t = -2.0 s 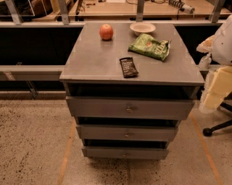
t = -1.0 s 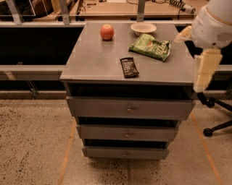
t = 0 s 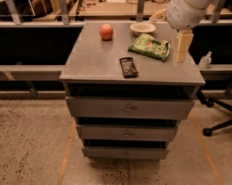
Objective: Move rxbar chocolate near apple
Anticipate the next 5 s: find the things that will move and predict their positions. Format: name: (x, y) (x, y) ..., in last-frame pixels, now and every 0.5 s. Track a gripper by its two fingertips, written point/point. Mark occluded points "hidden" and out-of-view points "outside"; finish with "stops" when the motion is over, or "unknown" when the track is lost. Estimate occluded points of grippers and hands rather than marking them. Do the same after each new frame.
robot gripper with yellow fingers: (149, 21)/(178, 64) (135, 27)/(170, 64) (124, 35)/(165, 64) (119, 44)/(163, 62) (116, 48)/(161, 60) (110, 50)/(153, 61) (107, 53)/(148, 63) (111, 60)/(146, 68) (120, 65)/(146, 68) (120, 65)/(145, 68) (120, 65)/(142, 68)

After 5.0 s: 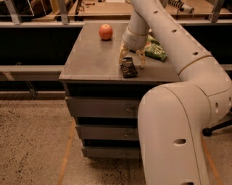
black rxbar chocolate bar: (129, 67) (129, 67) (129, 67) (127, 67) (121, 66) stops
robot gripper with yellow fingers: (120, 65)/(142, 68) (121, 65)/(142, 68) (121, 65)/(142, 68) (123, 62)/(140, 64) (128, 53)/(130, 54) (129, 42)/(132, 44) (123, 44)/(127, 46) (111, 48)/(120, 52) (101, 46)/(123, 59) (89, 39)/(130, 56) (85, 40)/(128, 53)

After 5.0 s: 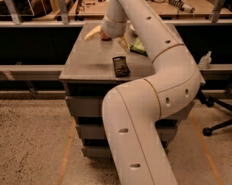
robot gripper with yellow fingers: (85, 40)/(128, 53) (88, 47)/(131, 56) (90, 52)/(134, 59) (97, 58)/(132, 62) (104, 63)/(131, 64) (104, 64)/(131, 65) (104, 64)/(131, 65) (104, 64)/(131, 65) (105, 64)/(130, 65) (106, 64)/(129, 65) (106, 63)/(127, 65)

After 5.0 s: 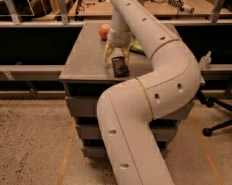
black rxbar chocolate bar: (120, 66) (112, 68) (112, 68) (113, 58) (127, 40) (135, 26) (132, 18) (127, 19) (125, 19) (123, 19) (126, 29)
robot gripper with yellow fingers: (106, 63)/(127, 65) (105, 63)/(119, 65) (105, 63)/(118, 65) (114, 50)/(118, 50) (128, 30)/(132, 31) (138, 16)/(142, 17) (136, 10)/(140, 13) (133, 13)/(136, 16) (131, 15)/(134, 18) (129, 15)/(132, 19) (125, 11)/(130, 22)

